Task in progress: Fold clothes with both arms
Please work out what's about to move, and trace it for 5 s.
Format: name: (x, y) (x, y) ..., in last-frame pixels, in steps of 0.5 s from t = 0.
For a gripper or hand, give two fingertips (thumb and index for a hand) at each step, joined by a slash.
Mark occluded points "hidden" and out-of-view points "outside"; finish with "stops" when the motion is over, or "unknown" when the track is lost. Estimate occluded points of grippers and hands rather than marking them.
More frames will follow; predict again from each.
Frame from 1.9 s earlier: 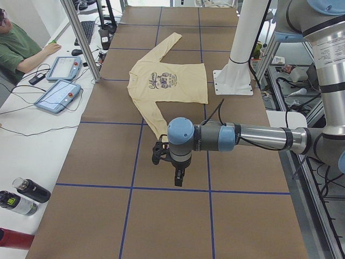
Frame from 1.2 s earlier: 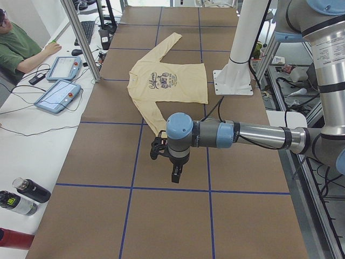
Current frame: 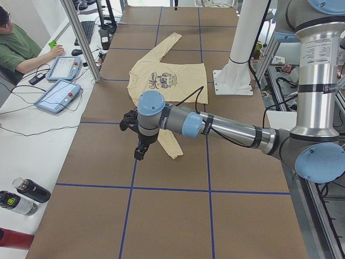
person's hand: (58, 46)/(64, 47) (53, 48)/(57, 49) (49, 47)/(53, 49) (46, 45)/(50, 48) (46, 45)/(50, 48) (46, 46)/(50, 48) (46, 46)/(50, 48) (45, 45)/(49, 47) (45, 45)/(49, 48) (46, 47)/(49, 49) (46, 48)/(50, 50)
robot's left gripper: (143, 159)/(153, 143) (135, 153)/(147, 138) stops
robot's right gripper: (176, 10)/(175, 5) (173, 24)/(174, 19) (173, 32)/(174, 29) (174, 33)/(174, 31) (174, 34)/(174, 32) (174, 34)/(174, 32) (174, 34)/(175, 33) (174, 33)/(174, 33) (170, 33)/(170, 33) (158, 38)/(158, 38) (151, 49)/(151, 49)

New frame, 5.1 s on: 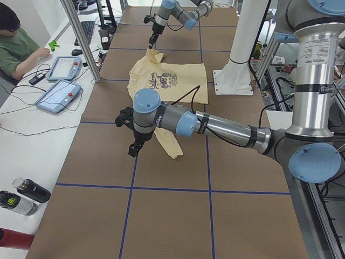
robot's left gripper: (136, 155)/(147, 140) (136, 155)/(147, 140) (136, 155)/(147, 140) (138, 152)/(149, 137) (138, 139)/(151, 125) (148, 139)/(160, 127) (160, 147)/(169, 134) (168, 149)/(172, 135) (166, 144)/(172, 130) (169, 156)/(174, 142) (172, 159)/(175, 149)
robot's right gripper: (149, 49)/(149, 49) (142, 57)/(142, 57) (142, 77)/(142, 77) (132, 74)/(137, 71) (133, 66)/(140, 61) (146, 49)/(150, 44) (155, 33)/(157, 28) (161, 21)/(161, 16) (162, 19)/(162, 14) stops

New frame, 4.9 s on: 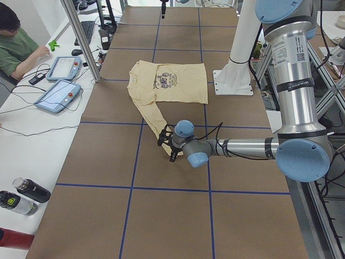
yellow long-sleeve shirt: (165, 91) (165, 91) (165, 91) (165, 91) (165, 90) (164, 90) (165, 88) (165, 85) stops
robot's left gripper: (171, 160)/(175, 148) (172, 158)/(175, 152) (173, 158)/(175, 153) (174, 159)/(176, 154) (175, 155)/(175, 155) (176, 135)/(176, 135) (165, 97)/(165, 96) (156, 67)/(156, 67) (157, 56)/(157, 56) (162, 55)/(162, 52) (165, 55)/(164, 46)

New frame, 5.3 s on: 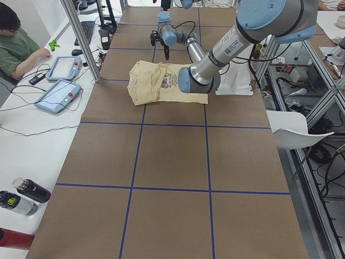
robot's left gripper: (168, 62)/(168, 53) (185, 79)/(186, 69) (195, 87)/(197, 77) (200, 94)/(201, 84) (203, 99)/(204, 91) (205, 101)/(206, 95) (205, 103)/(206, 97) (205, 104)/(205, 99) (205, 103)/(205, 100) (206, 101)/(206, 101) (206, 100)/(206, 100)
robot's right gripper: (163, 26)/(165, 23) (176, 36)/(178, 33) (189, 45)/(191, 42) (195, 51)/(197, 47) (196, 54)/(198, 49) (197, 55)/(199, 50) (197, 56)/(199, 51) (197, 56)/(199, 51) (197, 56)/(199, 51) (199, 60)/(201, 54) (201, 64)/(202, 60)

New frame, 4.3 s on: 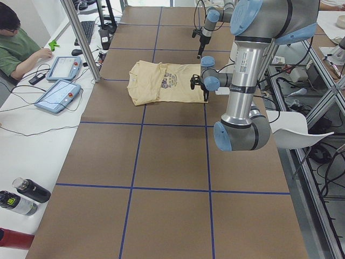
yellow long-sleeve shirt: (166, 83) (166, 83) (166, 83) (166, 83) (166, 83) (168, 82) (175, 82) (182, 81) (178, 83) (174, 84) (172, 84)
robot's left gripper: (206, 101)/(206, 101) (206, 100)/(206, 100) (206, 99)/(206, 99) (206, 98)/(206, 98) (206, 98)/(206, 98) (207, 95)/(207, 95) (216, 78)/(216, 78) (220, 68)/(220, 68) (195, 75)/(195, 75) (184, 71)/(184, 71) (171, 85)/(171, 85)
robot's right gripper: (198, 58)/(200, 53) (201, 62)/(203, 57) (202, 64)/(203, 62) (202, 65)/(203, 62) (203, 65)/(203, 63) (203, 64)/(203, 64) (205, 49)/(205, 49) (207, 38)/(207, 38) (185, 49)/(185, 49) (171, 44)/(171, 44) (162, 55)/(162, 55)

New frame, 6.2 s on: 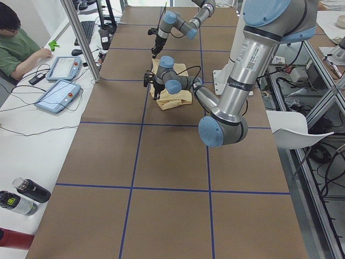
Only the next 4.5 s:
yellow long-sleeve shirt: (170, 85) (170, 86) (170, 86) (170, 86) (170, 86) (170, 86) (170, 86) (167, 88) (160, 93) (154, 97)
robot's left gripper: (155, 100)/(155, 100) (157, 101)/(158, 97) (171, 104)/(174, 93) (189, 103)/(190, 93) (191, 102)/(192, 97) (191, 103)/(192, 97) (191, 103)/(191, 99) (190, 101)/(190, 101) (174, 110)/(174, 110) (137, 117)/(137, 117)
robot's right gripper: (154, 59)/(154, 58) (152, 58)/(155, 57) (152, 54)/(156, 50) stops

